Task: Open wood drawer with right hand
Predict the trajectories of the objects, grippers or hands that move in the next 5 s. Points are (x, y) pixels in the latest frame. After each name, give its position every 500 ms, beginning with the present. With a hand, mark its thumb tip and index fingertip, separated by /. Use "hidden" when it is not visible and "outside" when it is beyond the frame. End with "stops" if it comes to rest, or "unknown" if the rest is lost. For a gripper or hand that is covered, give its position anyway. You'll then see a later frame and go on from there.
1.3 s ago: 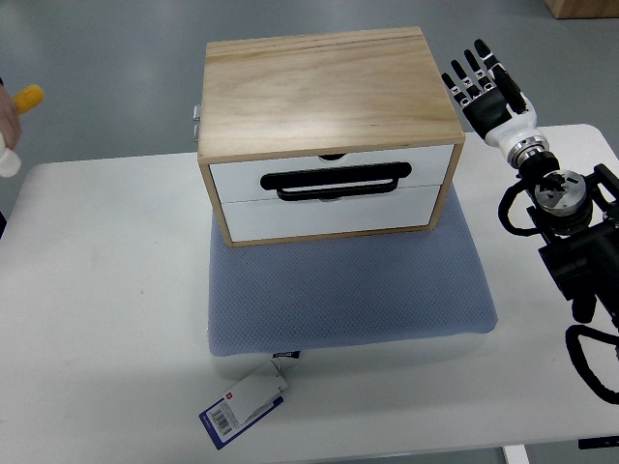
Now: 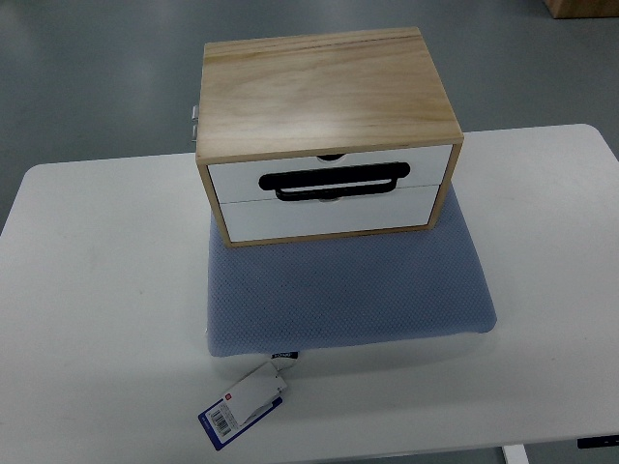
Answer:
white-fronted wooden drawer with black handle: (328, 129) (328, 129) (328, 129) (328, 129) (328, 129) (329, 131) (332, 151) (332, 172) (330, 189) (327, 183) (330, 180)
black and white robot hand: outside (344, 141)/(348, 85) (347, 212)/(357, 157) (347, 227)/(359, 173) (354, 237)/(364, 182) (356, 248)/(365, 191) (369, 272)/(370, 219) (377, 298)/(371, 244) (383, 319)/(371, 263) (379, 311)/(367, 255) (383, 309)/(370, 254)

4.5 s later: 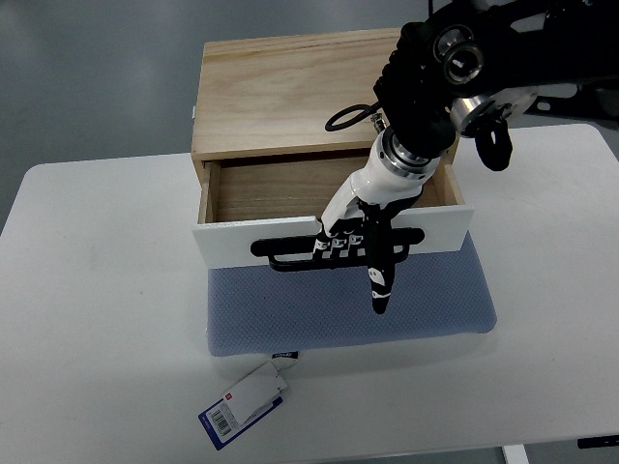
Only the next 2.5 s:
black and white robot hand: (379, 311)/(367, 255) (383, 309)/(370, 254) (379, 299)/(368, 246) (373, 254)/(361, 193) outside outside

